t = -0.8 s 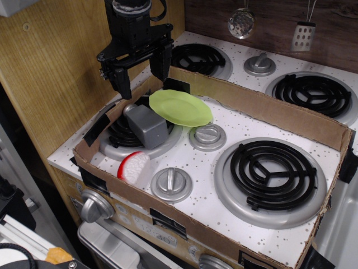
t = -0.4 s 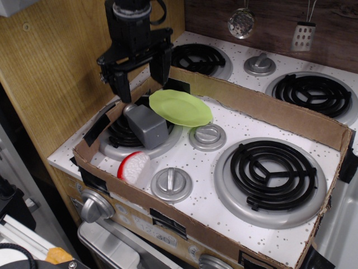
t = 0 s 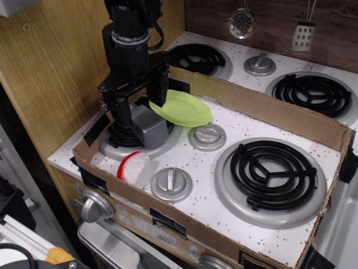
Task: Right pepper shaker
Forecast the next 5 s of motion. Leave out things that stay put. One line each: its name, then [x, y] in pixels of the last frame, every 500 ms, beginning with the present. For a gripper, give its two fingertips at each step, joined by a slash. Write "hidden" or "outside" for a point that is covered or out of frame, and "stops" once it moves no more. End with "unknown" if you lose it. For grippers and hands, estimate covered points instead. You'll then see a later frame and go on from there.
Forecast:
gray pepper shaker: [147, 126] [147, 126] [147, 126] [146, 125] [146, 124] [146, 124] [142, 123] [138, 122] [152, 114] [168, 112] [185, 114]
black robot gripper: [128, 127]/[161, 106] [132, 131]/[163, 109] [136, 135]/[166, 112] [138, 136]/[166, 113] [139, 137]/[164, 114] [140, 137]/[163, 115] [137, 138]/[159, 116] [133, 140]/[155, 117] [146, 131]/[168, 110] [162, 127]/[183, 108] [176, 129]/[199, 111]

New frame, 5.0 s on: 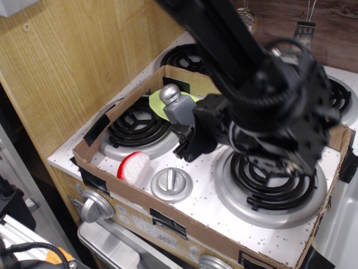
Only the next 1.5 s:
gray pepper shaker: [185, 114] [185, 126] [184, 137] [187, 139]
black robot gripper: [176, 129]/[199, 111] [174, 140]/[197, 120] [172, 150]/[196, 129] [175, 151]/[199, 131]

